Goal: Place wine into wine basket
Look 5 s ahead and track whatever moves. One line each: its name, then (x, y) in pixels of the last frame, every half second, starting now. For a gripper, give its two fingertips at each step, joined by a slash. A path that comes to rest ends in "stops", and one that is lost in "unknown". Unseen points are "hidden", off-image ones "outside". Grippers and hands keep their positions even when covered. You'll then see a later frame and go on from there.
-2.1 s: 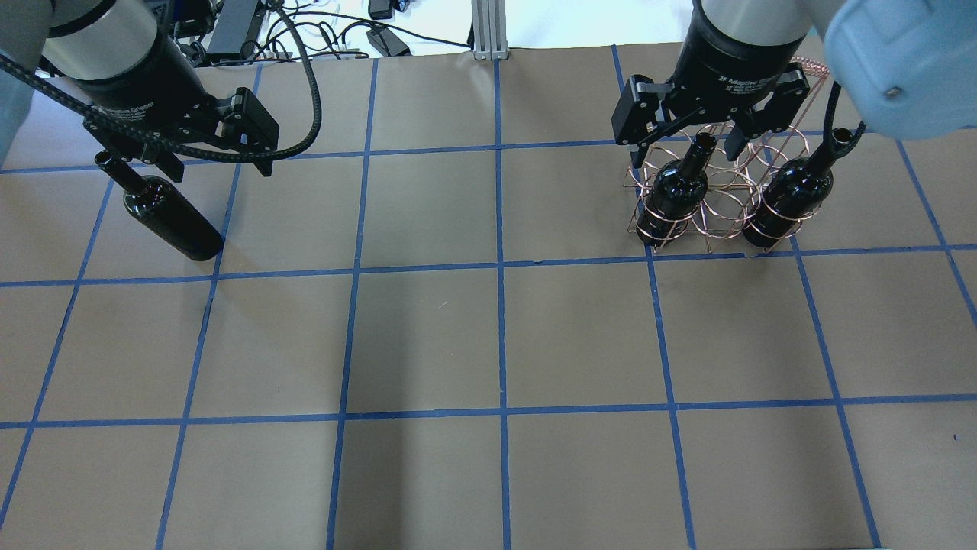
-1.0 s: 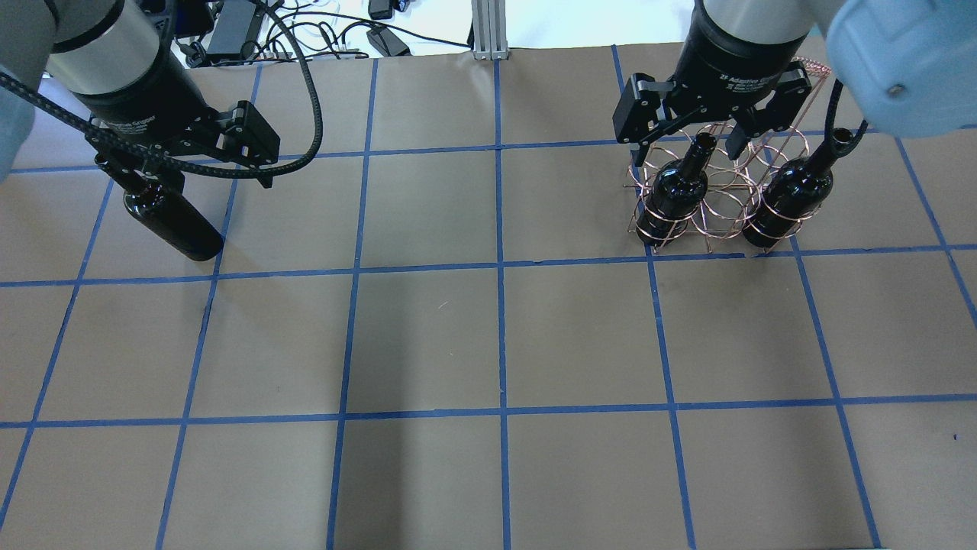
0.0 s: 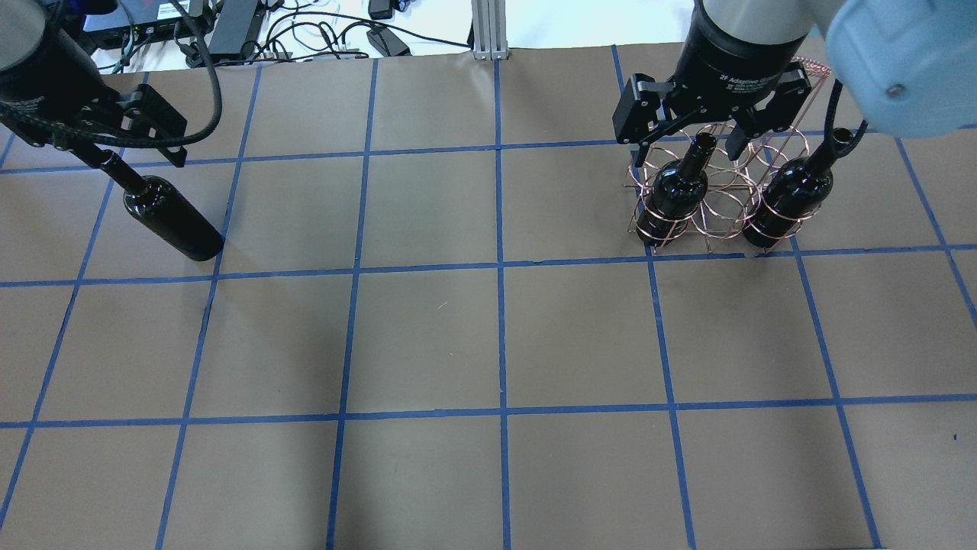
dark wine bottle: (171, 215) (171, 215) (171, 215) (171, 215) (171, 215) (171, 215) (171, 214) (171, 212) (189, 202) (244, 206) (327, 243)
robot's left gripper: (105, 161)/(184, 160) (64, 137)/(137, 140) (74, 153)/(137, 149) (87, 160)/(147, 156) (98, 171)/(154, 166) (110, 179)/(149, 176) (116, 184)/(140, 182) (117, 180)/(138, 179) (127, 171)/(149, 170) (206, 159)/(230, 157) (313, 173)/(337, 170)

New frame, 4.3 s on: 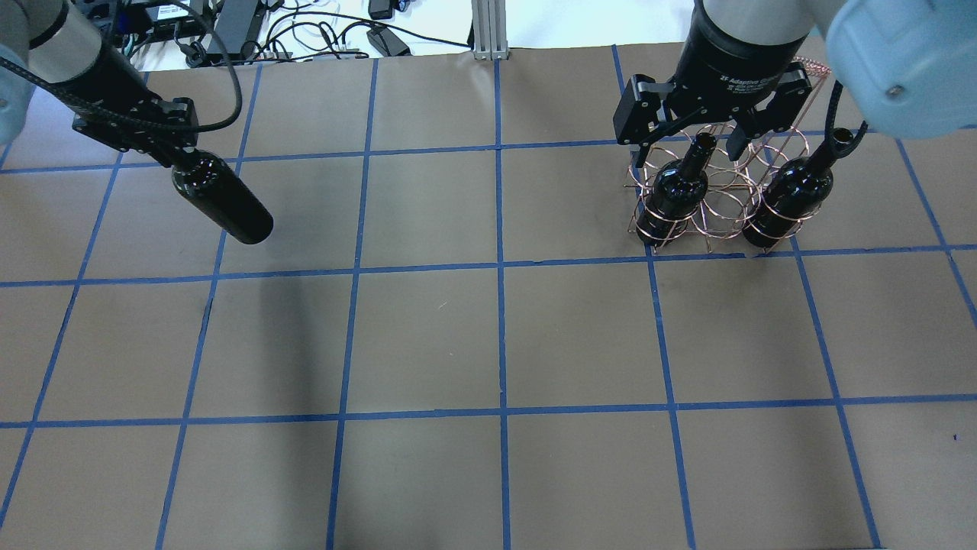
dark wine bottle: (218, 194) (301, 231) (384, 268) (454, 304) (466, 324) (466, 330) (469, 338) stops
robot's left gripper: (176, 160)/(200, 158) (282, 165)/(306, 162) (376, 211)/(400, 210) (428, 272)/(452, 272) (442, 291)/(467, 292) (442, 299)/(466, 301) (431, 304)/(477, 308) (404, 296)/(477, 301) (303, 214)/(380, 206) (178, 184)/(257, 173) (145, 194)/(224, 181)
robot's right gripper: (639, 158)/(726, 153) (639, 159)/(726, 153) (639, 159)/(727, 153) (639, 158)/(727, 153) (639, 158)/(727, 153) (639, 159)/(727, 153) (639, 159)/(727, 153) (639, 159)/(727, 153) (638, 159)/(725, 153) (579, 175)/(667, 174) (461, 209)/(541, 226)

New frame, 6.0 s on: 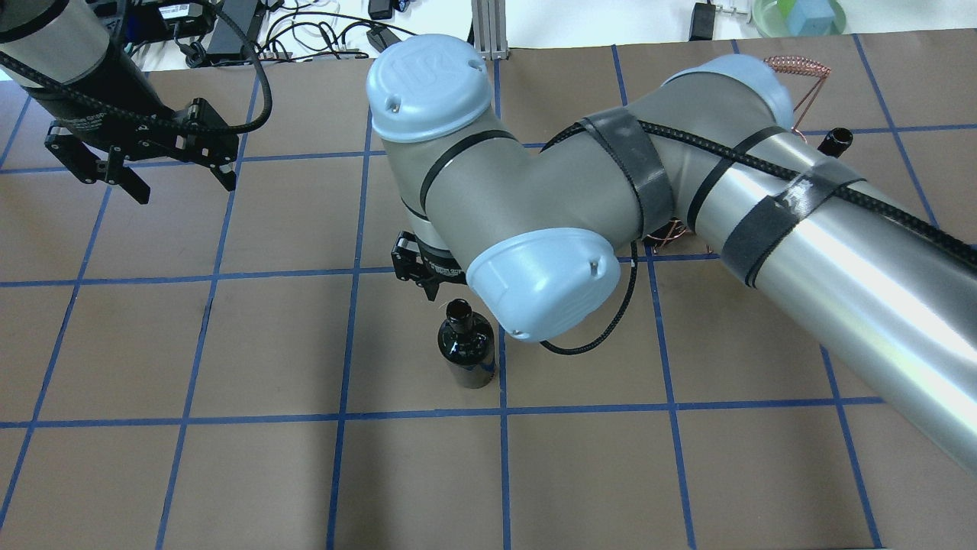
dark wine bottle: (467, 344) (467, 344) (467, 343) (475, 313) (519, 281) (585, 248) (719, 234) (783, 184) (770, 147) (760, 148) (760, 155)
robot's left gripper: (145, 198)/(226, 186) (138, 203)/(220, 192) (129, 204)/(213, 196) (131, 208)/(215, 200) stops
robot's right gripper: (429, 309)/(500, 326) (431, 313)/(490, 327) (448, 318)/(473, 324) (452, 299)/(477, 305) (504, 233)/(531, 239) (614, 208)/(642, 210) (744, 193)/(774, 191) (810, 134)/(842, 132) (803, 90)/(834, 89) (791, 93)/(820, 91) (790, 100)/(819, 98)

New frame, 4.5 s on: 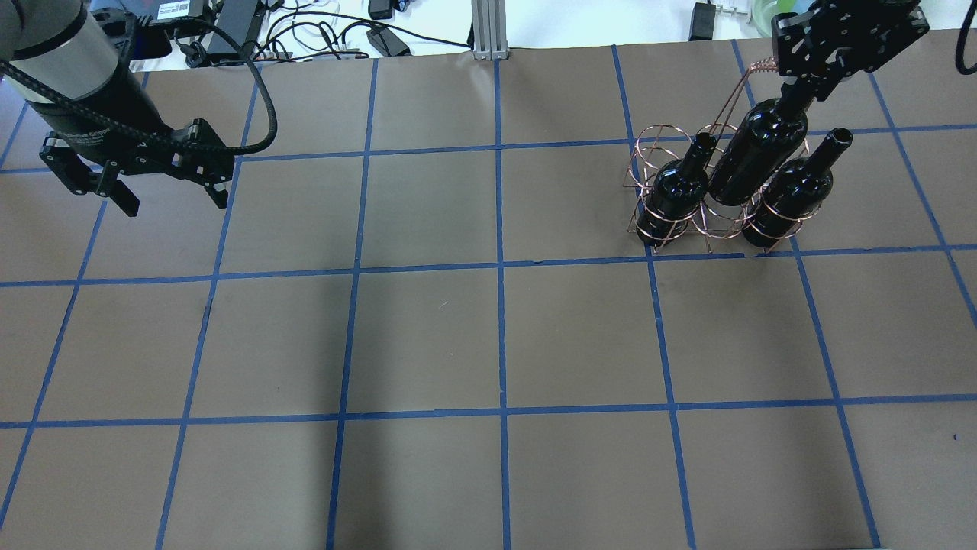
dark wine bottle: (760, 148) (760, 155) (752, 169) (738, 186) (735, 192) stops
robot's left gripper: (138, 210)/(220, 202) (138, 211)/(220, 203) (146, 208)/(228, 201) (147, 207)/(230, 201) (150, 207)/(232, 200) (181, 193)/(263, 190) (195, 187)/(278, 186) stops
robot's right gripper: (791, 92)/(820, 91) (790, 100)/(819, 98) (779, 117)/(806, 116) (761, 138)/(787, 136) (755, 147)/(781, 145) (749, 134)/(813, 126) (788, 115)/(877, 102) (800, 133)/(897, 120) (702, 147)/(797, 139) (677, 152)/(770, 144) (678, 152)/(772, 144)

